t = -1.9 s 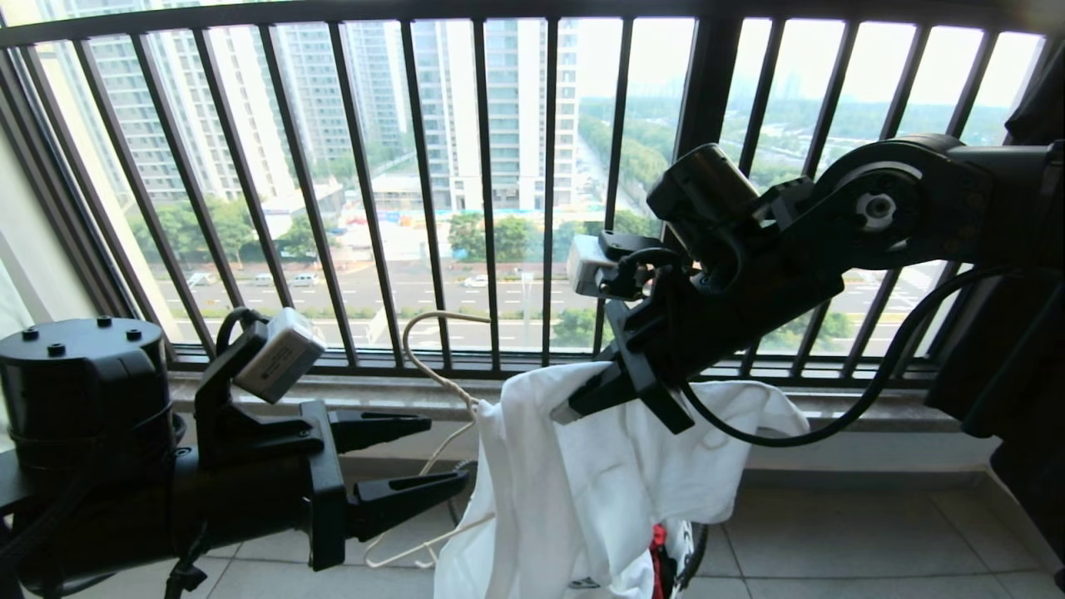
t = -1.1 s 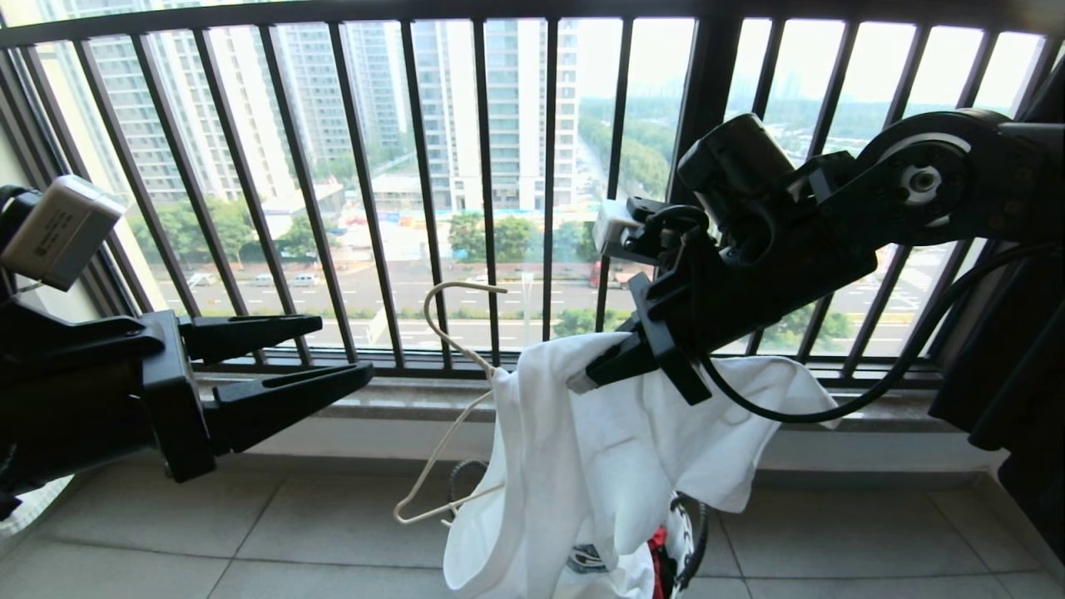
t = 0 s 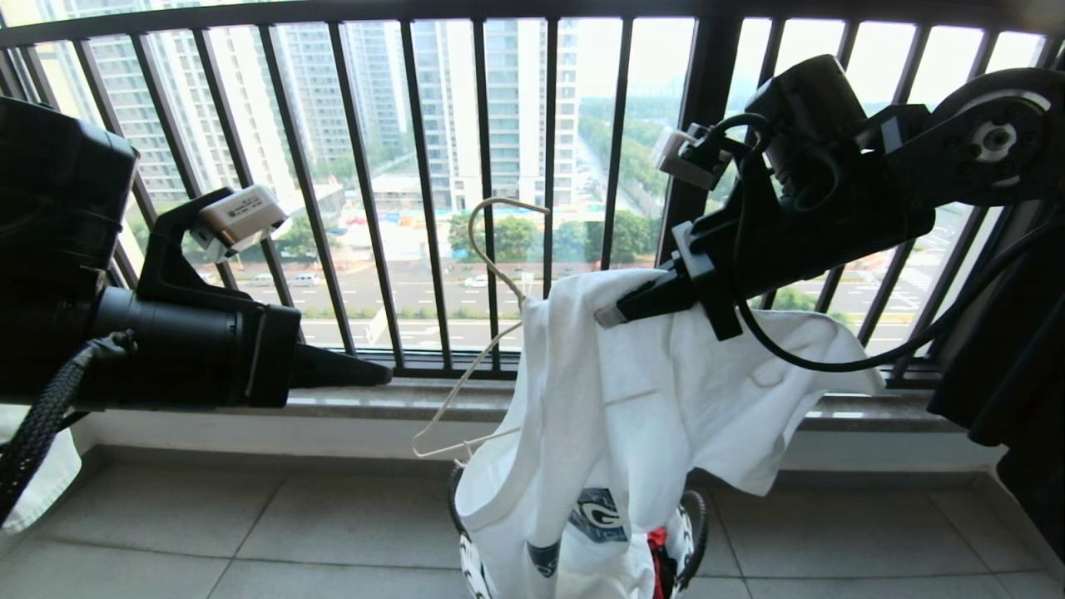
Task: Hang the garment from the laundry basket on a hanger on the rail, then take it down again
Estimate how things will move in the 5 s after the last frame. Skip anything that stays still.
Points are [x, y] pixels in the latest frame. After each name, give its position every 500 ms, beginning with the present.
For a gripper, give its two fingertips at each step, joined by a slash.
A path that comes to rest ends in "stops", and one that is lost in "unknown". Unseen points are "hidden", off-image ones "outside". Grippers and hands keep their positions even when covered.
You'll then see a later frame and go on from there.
white printed T-shirt: [632, 429] [630, 401] [628, 390] [617, 394] [596, 405] [571, 420] stops
beige wire hanger: [586, 339] [577, 296] [574, 277] [560, 283] [528, 303] [488, 328] [475, 334] [476, 330] [476, 326] stops
robot's left gripper: [387, 371]/[389, 371] [415, 386]/[418, 386] [429, 393]/[432, 392] [371, 380]/[373, 381] [292, 395]/[292, 396] [290, 413]/[289, 415] [274, 367]/[274, 369] [303, 328]/[301, 352] [346, 314]/[351, 365] [378, 328]/[383, 385] [394, 349]/[397, 381]
robot's right gripper: [600, 312]/[600, 309] [592, 259]/[593, 258] [588, 247]/[589, 246] [582, 256]/[583, 254] [541, 267]/[542, 266] [495, 300]/[496, 299] [491, 300]/[492, 299] [492, 296]/[493, 294] [493, 292]/[495, 291] stops

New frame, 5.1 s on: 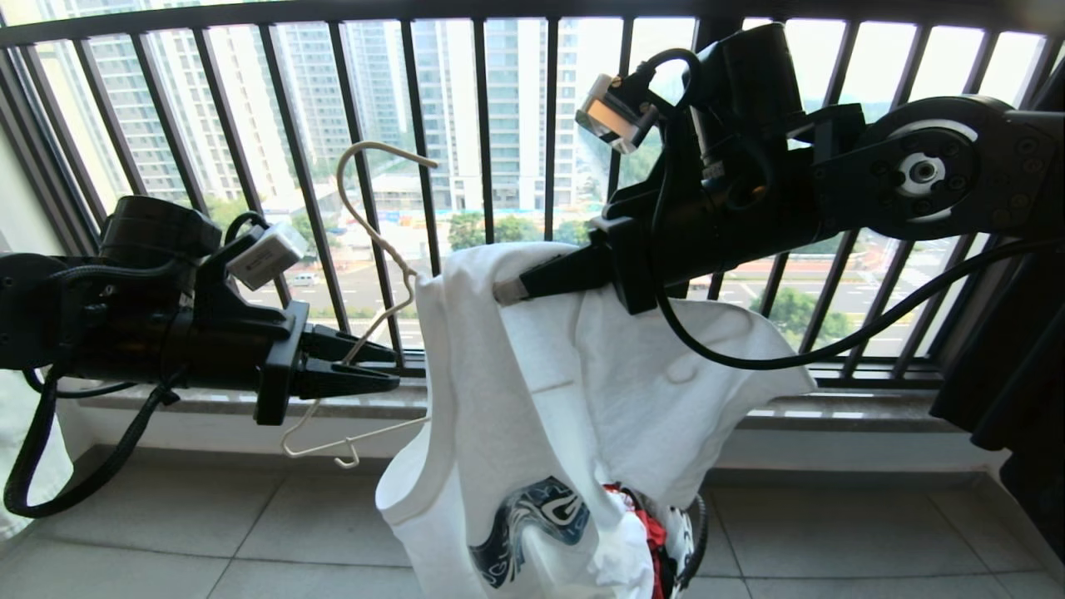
white printed T-shirt: [566, 416] [574, 417] [564, 430] [532, 465] [569, 510] [592, 559] stops
beige wire hanger: [476, 319] [482, 325] [473, 336] [440, 360] [431, 381] [425, 383] [397, 387] [372, 388] [363, 383] [357, 376] [353, 346]
robot's left gripper: [395, 355]/[397, 378] [396, 369]/[396, 374] [394, 367]/[394, 371] [389, 368]/[389, 372] [388, 379]/[387, 384] [383, 383]/[383, 388] [355, 382]/[355, 386] [326, 384]/[326, 388] [321, 386]/[320, 390] [304, 376]/[303, 379] [295, 350]/[294, 352]
robot's right gripper: [497, 286]/[498, 284] [500, 286]/[501, 284] [496, 305]/[505, 288] [486, 325]/[505, 293] [478, 332]/[503, 295] [475, 332]/[503, 293] [502, 333]/[530, 300] [587, 340]/[601, 331] [661, 411]/[661, 411] [685, 479]/[686, 479] [728, 523]/[729, 523]

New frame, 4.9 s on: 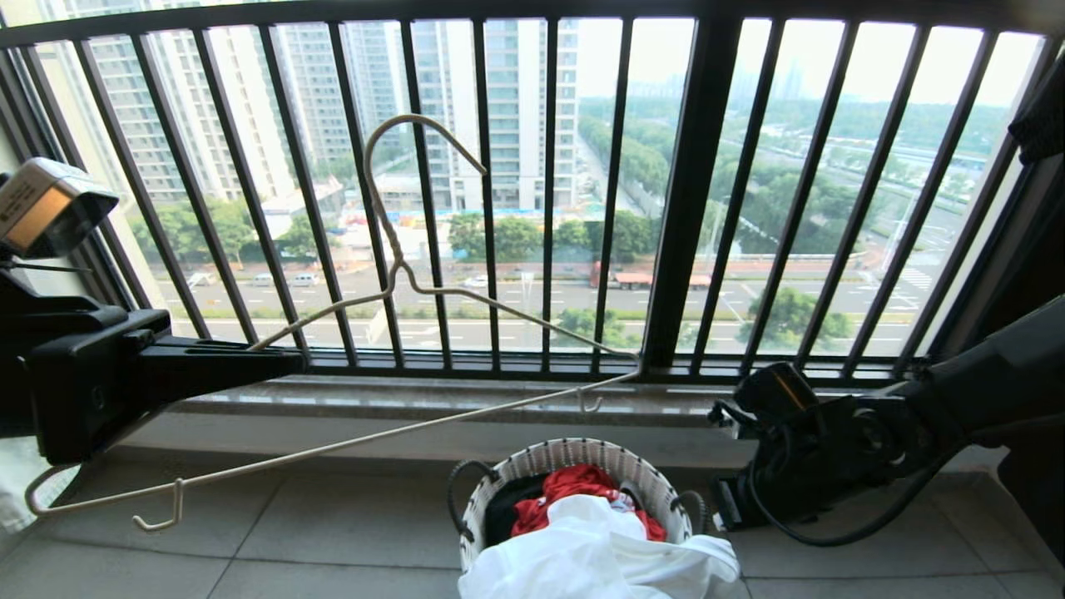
white printed T-shirt: [594, 559] [594, 559] [594, 559] [595, 557] [596, 553] [598, 547] [600, 541] stops
beige wire hanger: [353, 348] [356, 332] [358, 337] [349, 327] [331, 302] [329, 300] stops
robot's left gripper: [296, 354]/[295, 356] [298, 341]/[296, 344] [301, 347]/[300, 350] [295, 329]/[293, 331] [282, 307]/[280, 307] stops
robot's right gripper: [722, 521]/[723, 521] [739, 528]/[740, 528] [742, 530]/[743, 529] [742, 532]/[744, 531] [736, 537]/[738, 536] [748, 540]/[749, 540] [768, 554]/[769, 553] [778, 553]/[780, 553] [763, 564]/[808, 552] [745, 559]/[805, 531] [744, 544]/[812, 514]

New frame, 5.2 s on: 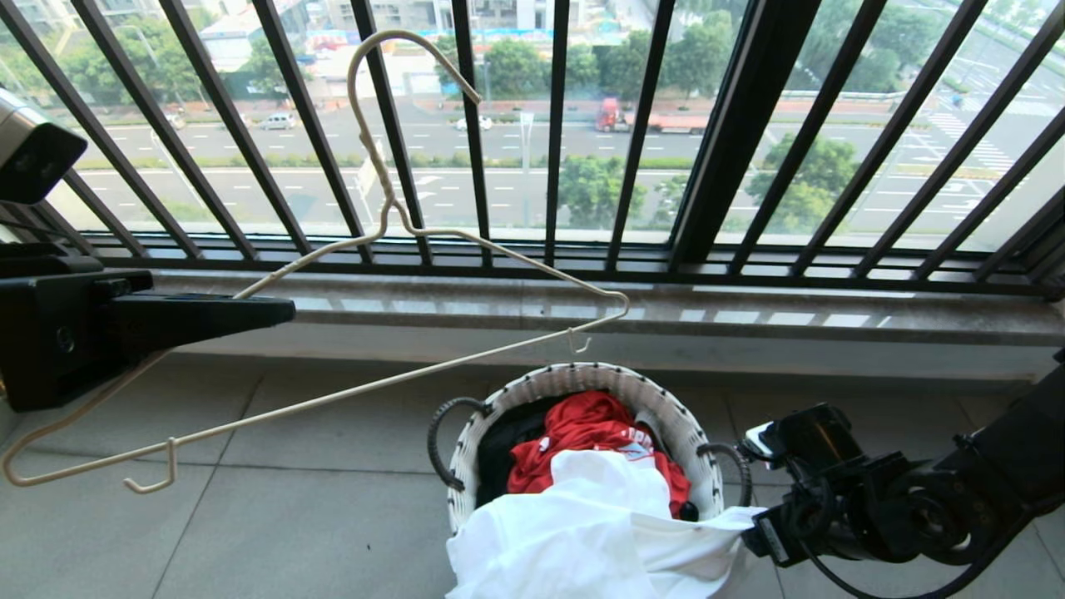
white printed T-shirt: [602, 537] [602, 537] [602, 537] [602, 536] [602, 536] [602, 535] [602, 535] [604, 534] [609, 527] [622, 507] [632, 488]
beige wire hanger: [328, 291] [328, 291] [326, 290] [324, 289] [322, 288] [320, 287] [318, 287] [315, 286] [320, 295] [372, 344] [442, 402]
robot's left gripper: [285, 305]/[283, 307] [284, 306]/[282, 307] [281, 305]/[279, 306] [280, 304]/[278, 305] [278, 304]/[276, 305] [276, 305]/[273, 306] [274, 304]/[272, 306] [268, 301]/[265, 303] [264, 305]/[261, 307] [297, 371]/[292, 374] [406, 437]/[404, 442]
robot's right gripper: [748, 537]/[818, 507] [751, 531]/[825, 502] [749, 527]/[823, 499] [740, 518]/[813, 491] [749, 520]/[824, 491] [752, 515]/[828, 488] [753, 507]/[809, 487] [768, 486]/[769, 486] [782, 462]/[783, 461] [796, 386]/[798, 386] [803, 351]/[805, 351]

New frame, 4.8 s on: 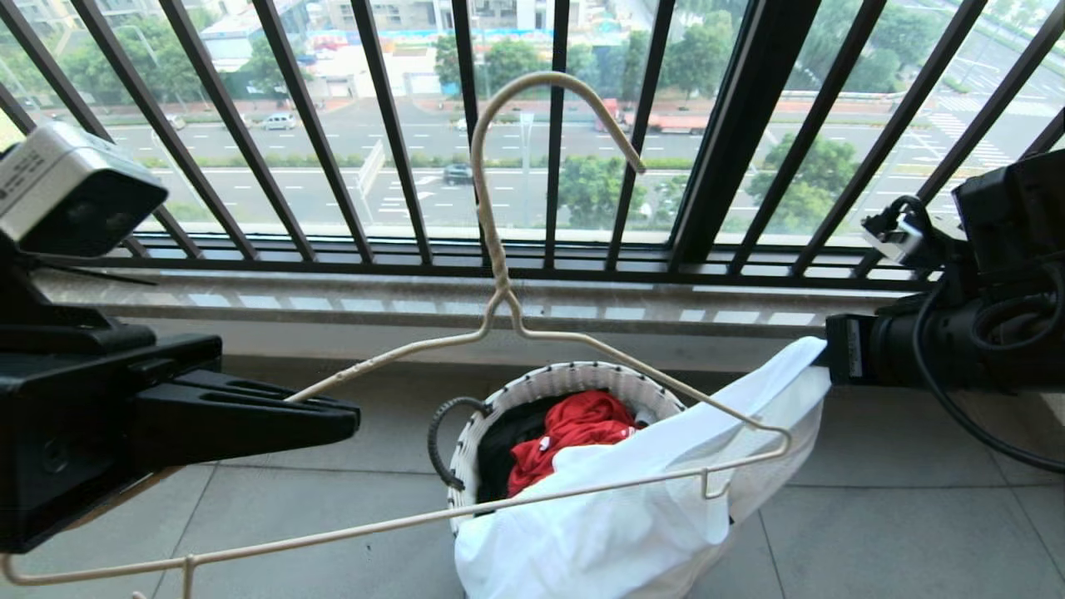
white printed T-shirt: [632, 491] [632, 484] [633, 483] [634, 484] [631, 464] [630, 438] [628, 416] [623, 415] [617, 414] [611, 410] [603, 395]
beige wire hanger: [426, 391] [466, 419] [466, 414] [462, 393] [462, 357] [459, 313] [458, 276] [473, 272] [487, 269] [505, 266] [535, 263]
robot's left gripper: [349, 415]/[345, 420] [443, 446]/[443, 450] [441, 421]/[442, 425] [432, 411]/[433, 415] [448, 396]/[449, 400] [432, 325]/[436, 327] [399, 288]/[402, 290] [364, 257]/[367, 259] [395, 282]/[399, 285] [479, 292]/[485, 295] [504, 280]/[510, 284]
robot's right gripper: [803, 359]/[805, 359] [787, 349]/[789, 350] [787, 358]/[789, 358] [785, 360]/[786, 360] [755, 348]/[756, 349] [715, 282]/[716, 282] [713, 199]/[715, 200] [723, 178]/[725, 179] [684, 213]/[686, 213] [645, 219]/[647, 219] [619, 190]/[621, 190]

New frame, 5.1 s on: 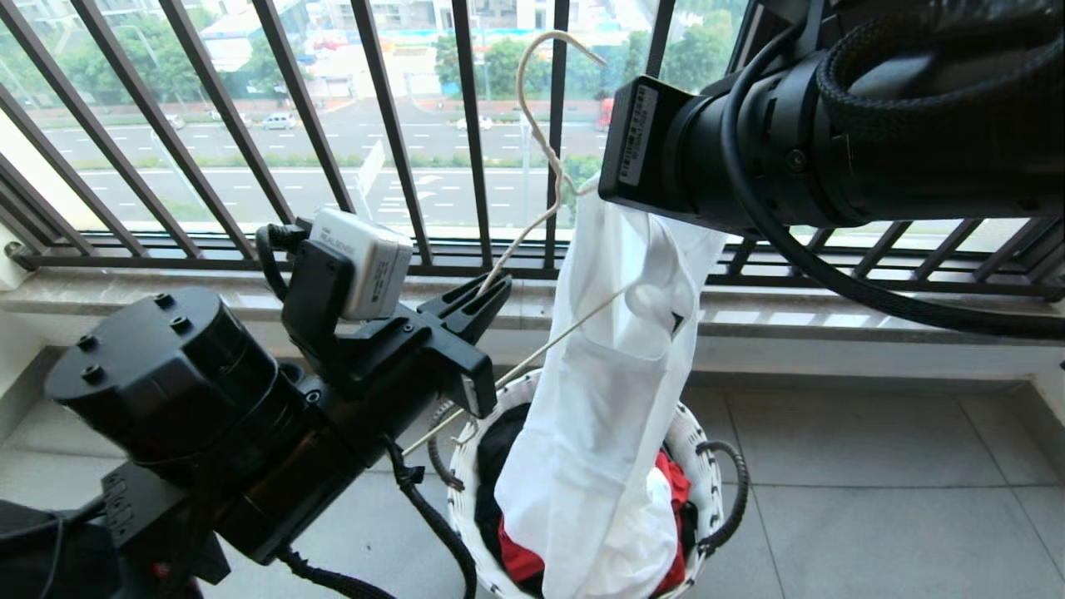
white printed T-shirt: [602, 393] [596, 385] [594, 374] [592, 365] [587, 313] [584, 275] [581, 248] [571, 239] [566, 225] [559, 214] [564, 223]
beige wire hanger: [539, 263] [553, 266] [556, 243] [554, 227] [556, 181] [551, 144] [542, 113] [523, 85] [508, 55] [497, 46] [493, 74]
robot's left gripper: [508, 278]/[514, 281] [526, 276]/[533, 279] [531, 255]/[538, 258] [534, 244]/[541, 246] [534, 197]/[542, 200] [527, 164]/[537, 166] [508, 129]/[518, 131] [491, 106]/[502, 108] [462, 68]/[473, 69] [444, 45]/[454, 44] [438, 52]/[445, 48]
robot's right gripper: [611, 190]/[613, 190] [558, 174]/[561, 175] [548, 186]/[551, 187] [553, 209]/[555, 209] [589, 164]/[592, 165] [605, 110]/[608, 111] [601, 118]/[605, 118] [559, 117]/[666, 111] [698, 145]/[809, 125] [875, 76]/[878, 75] [875, 23]/[878, 22]

